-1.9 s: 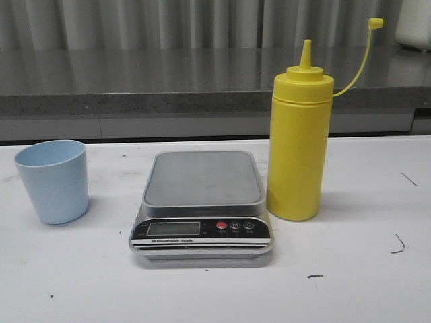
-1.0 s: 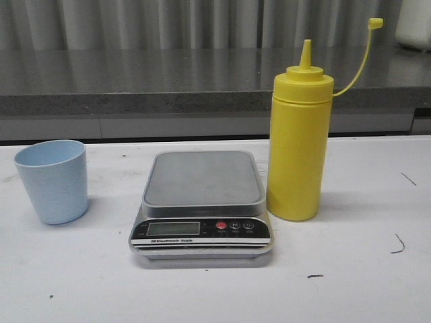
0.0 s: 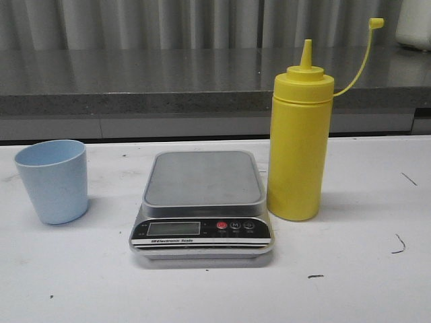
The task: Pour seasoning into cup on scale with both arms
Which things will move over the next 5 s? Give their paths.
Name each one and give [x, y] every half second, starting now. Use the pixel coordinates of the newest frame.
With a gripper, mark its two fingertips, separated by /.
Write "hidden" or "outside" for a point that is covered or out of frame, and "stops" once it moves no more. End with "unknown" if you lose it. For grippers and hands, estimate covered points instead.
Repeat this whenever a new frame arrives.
light blue plastic cup: [54, 182] [54, 182] [54, 182] [54, 182] [53, 180] [53, 171] [101, 121] [173, 112] [199, 142] stops
robot's left gripper: outside outside outside outside [8, 165]/[46, 168] [28, 178]/[37, 178] [76, 99]/[78, 99] [180, 115]/[182, 116] [183, 134]/[187, 135] [172, 101]/[196, 104] outside

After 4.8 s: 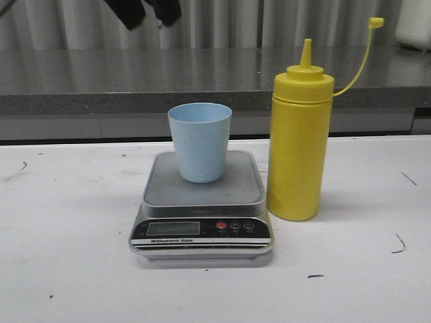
yellow squeeze bottle: [299, 140] [299, 140] [299, 140] [299, 140] [299, 140] [299, 140] [299, 140] [299, 140] [299, 140] [301, 137] [307, 108]
robot's left gripper: [135, 14]/[162, 13] outside outside stops
robot's right gripper: outside outside outside outside outside outside [363, 114]/[416, 104] [300, 148]/[348, 135] [270, 147]/[315, 140] [260, 156]/[296, 150] [266, 123]/[303, 114]

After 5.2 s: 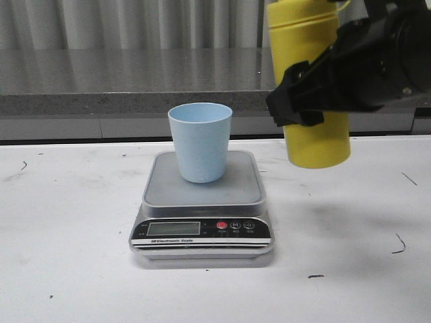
yellow squeeze bottle: [310, 74] [307, 37] [304, 39] [301, 43] [298, 46] [308, 56] [352, 82] [354, 84] [344, 102] [335, 119] [336, 124]
robot's right gripper: [265, 99]/[302, 85] [268, 54]/[292, 29] [314, 90]/[317, 56] [310, 89]/[298, 56] [298, 65]/[279, 33] [298, 80]/[298, 44] [332, 115]/[361, 93] [326, 109]/[361, 98] [302, 119]/[333, 110] [294, 138]/[323, 129] [297, 144]/[332, 136]

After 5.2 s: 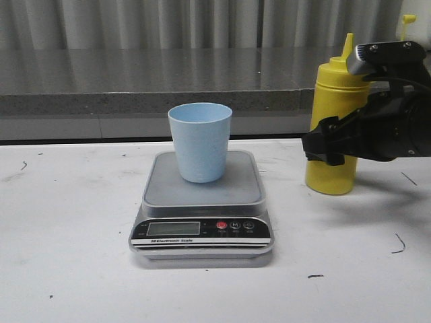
robot's right gripper: [304, 142]/[341, 134] [358, 167]/[405, 159] [404, 170]/outside outside outside stops

